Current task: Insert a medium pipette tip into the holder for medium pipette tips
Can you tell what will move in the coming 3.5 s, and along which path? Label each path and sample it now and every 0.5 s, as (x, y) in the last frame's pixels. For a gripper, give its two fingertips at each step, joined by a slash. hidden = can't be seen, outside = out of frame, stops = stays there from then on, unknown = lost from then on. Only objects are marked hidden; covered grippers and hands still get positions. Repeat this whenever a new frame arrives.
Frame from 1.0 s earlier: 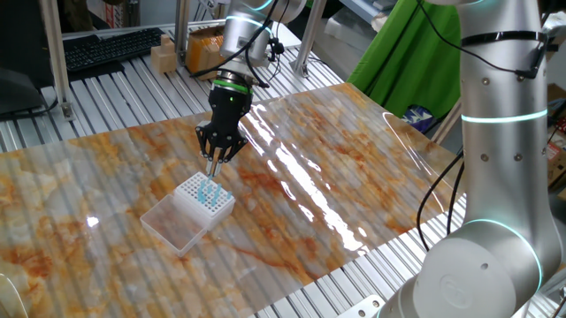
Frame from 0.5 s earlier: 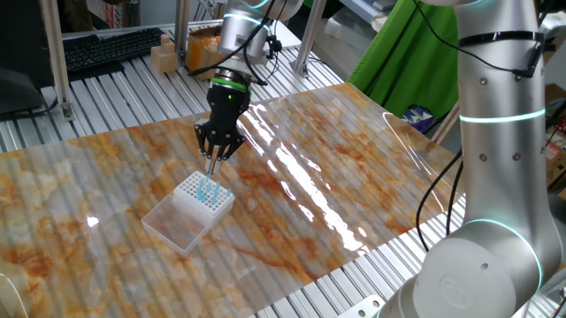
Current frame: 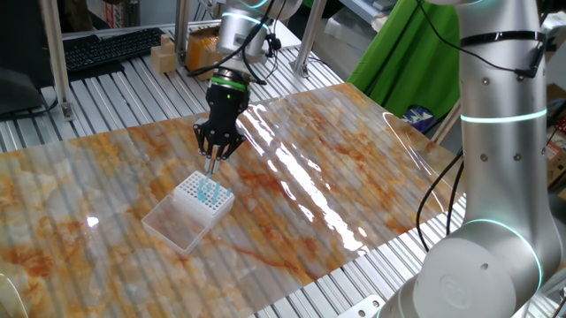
gripper: (208, 175)/(210, 175) (207, 173)/(209, 174) (206, 174)/(209, 174) (202, 171)/(210, 173) (203, 171)/(211, 172) (214, 163)/(214, 163) (223, 154)/(223, 154) (232, 147)/(232, 147)

